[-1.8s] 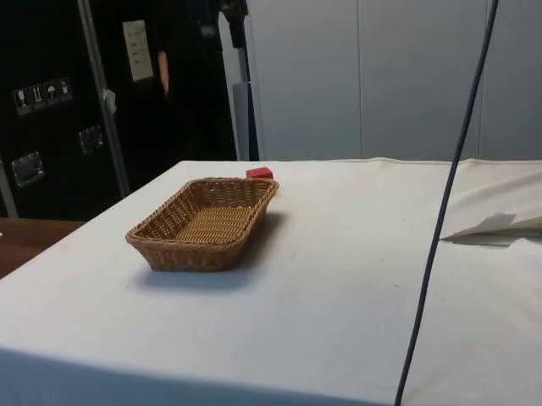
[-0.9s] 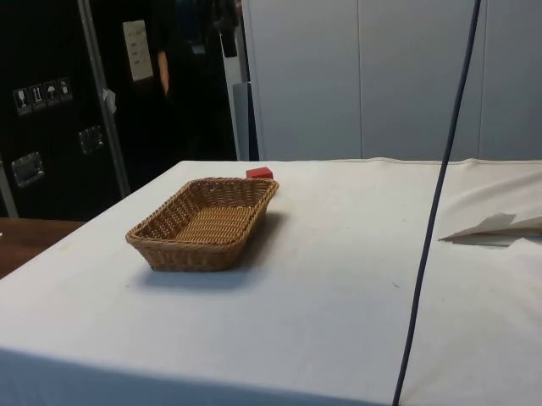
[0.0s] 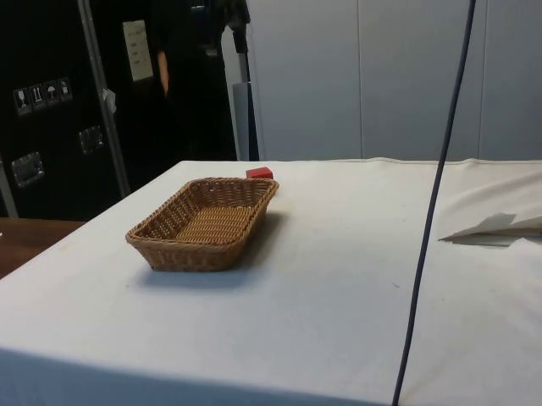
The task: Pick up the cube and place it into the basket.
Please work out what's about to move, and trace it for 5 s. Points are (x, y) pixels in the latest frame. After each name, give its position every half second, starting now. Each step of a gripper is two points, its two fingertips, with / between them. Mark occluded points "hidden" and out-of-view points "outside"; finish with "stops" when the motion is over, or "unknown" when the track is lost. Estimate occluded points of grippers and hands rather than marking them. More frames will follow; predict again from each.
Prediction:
black robot gripper: (214, 69)/(242, 52) (213, 73)/(245, 54) (211, 77)/(246, 58) (210, 91)/(248, 72) (210, 105)/(251, 86) (212, 120)/(254, 101) (213, 130)/(257, 111) (217, 134)/(260, 115) (224, 148)/(266, 131) (230, 159)/(272, 144) (233, 163)/(273, 149)

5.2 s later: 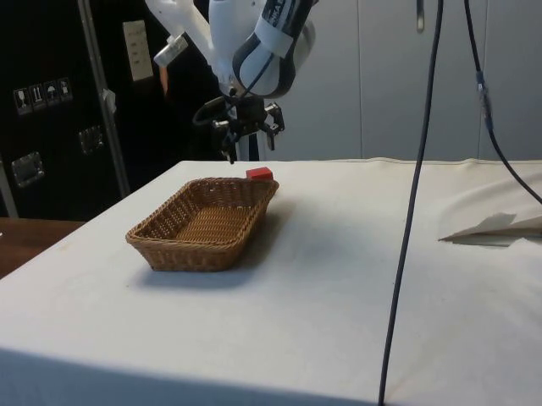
black robot gripper: (232, 163)/(272, 150) (236, 167)/(275, 153) (235, 171)/(274, 158) (232, 181)/(272, 167) (229, 193)/(269, 179) (230, 197)/(271, 185) (230, 197)/(271, 185) (232, 198)/(272, 187) (233, 194)/(274, 183) (235, 187)/(276, 176) (236, 181)/(276, 168)

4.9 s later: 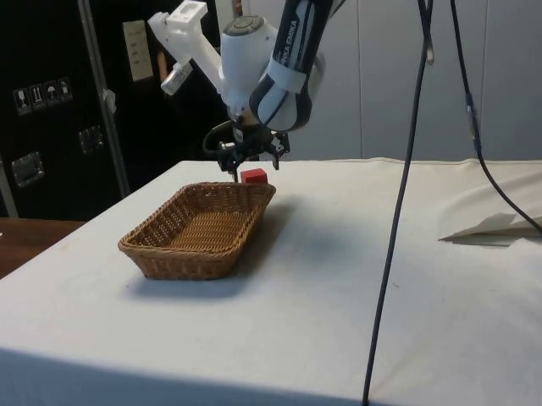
red cube: (255, 184) (255, 184) (255, 184) (255, 184) (255, 184) (255, 183) (254, 178) (249, 164) (245, 149) (237, 146) (228, 145)
black robot gripper: (236, 182)/(277, 169) (234, 176)/(274, 164) (229, 174)/(270, 162) (232, 178)/(271, 165) (234, 184)/(274, 170) (242, 182)/(267, 175) (240, 179)/(265, 172) (236, 165)/(260, 157) (231, 151)/(256, 142) (223, 147)/(248, 137) (213, 146)/(240, 136)

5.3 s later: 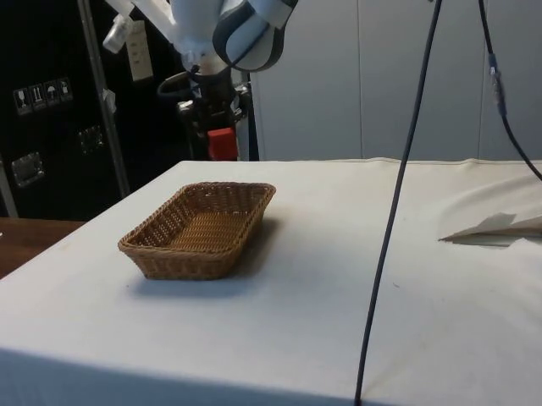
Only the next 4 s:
red cube: (223, 145) (217, 150) (212, 157) (208, 165) (207, 183) (207, 203) (208, 218) (210, 223) (210, 223)
black robot gripper: (207, 145)/(235, 134) (201, 149)/(230, 139) (196, 155)/(226, 146) (192, 164)/(222, 154) (191, 183)/(222, 173) (190, 203)/(222, 193) (186, 215)/(224, 203) (179, 216)/(228, 200) (177, 213)/(229, 197)

